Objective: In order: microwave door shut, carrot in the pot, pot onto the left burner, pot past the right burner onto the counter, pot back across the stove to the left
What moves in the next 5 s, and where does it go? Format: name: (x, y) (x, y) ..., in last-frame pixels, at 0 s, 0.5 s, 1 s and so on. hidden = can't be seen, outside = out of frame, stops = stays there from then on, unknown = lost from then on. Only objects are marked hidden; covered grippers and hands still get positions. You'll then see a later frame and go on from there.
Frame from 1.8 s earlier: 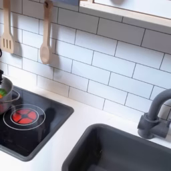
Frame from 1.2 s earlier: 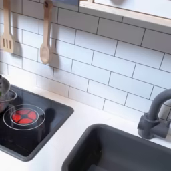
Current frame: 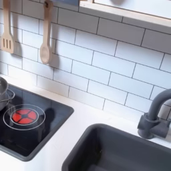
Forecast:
steel pot: (3, 94) (3, 94) (3, 94) (3, 94) (3, 94) (3, 94) (3, 94) (3, 94) (4, 95) (5, 97) (8, 100)
gripper: outside outside outside outside outside outside outside outside outside outside (6, 98)

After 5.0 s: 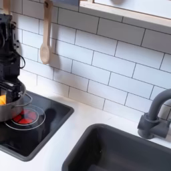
steel pot: (8, 100) (15, 103) (24, 106) (32, 108) (41, 111) (46, 114) (49, 115) stops
toy carrot: (5, 100) (15, 104) (26, 107) (37, 110) (46, 114) (51, 116) (53, 117) stops
green block: hidden hidden hidden (22, 107) (29, 108) (33, 111) (36, 112) stops
gripper: (6, 98) (17, 101) (27, 104) (39, 108) (48, 112) (54, 115) (55, 115) (55, 103) (40, 89) (24, 96) (13, 97)

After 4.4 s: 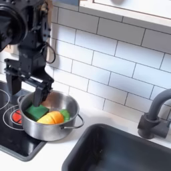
gripper: (27, 94) (16, 97) (11, 94) (13, 86) (8, 80) outside (2, 86) (5, 78) (14, 74) (23, 69) (26, 64)

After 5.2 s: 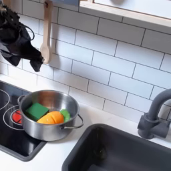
gripper: (28, 62) (30, 59) (37, 56) (39, 54) (40, 51) (41, 46) (42, 42) (42, 43) (43, 43) (44, 42) (45, 42)

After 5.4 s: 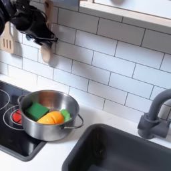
gripper: (46, 42) (44, 42) (44, 41) (44, 40) (45, 35) (39, 28) (38, 29) (32, 44) (37, 69) (44, 86) (38, 107)

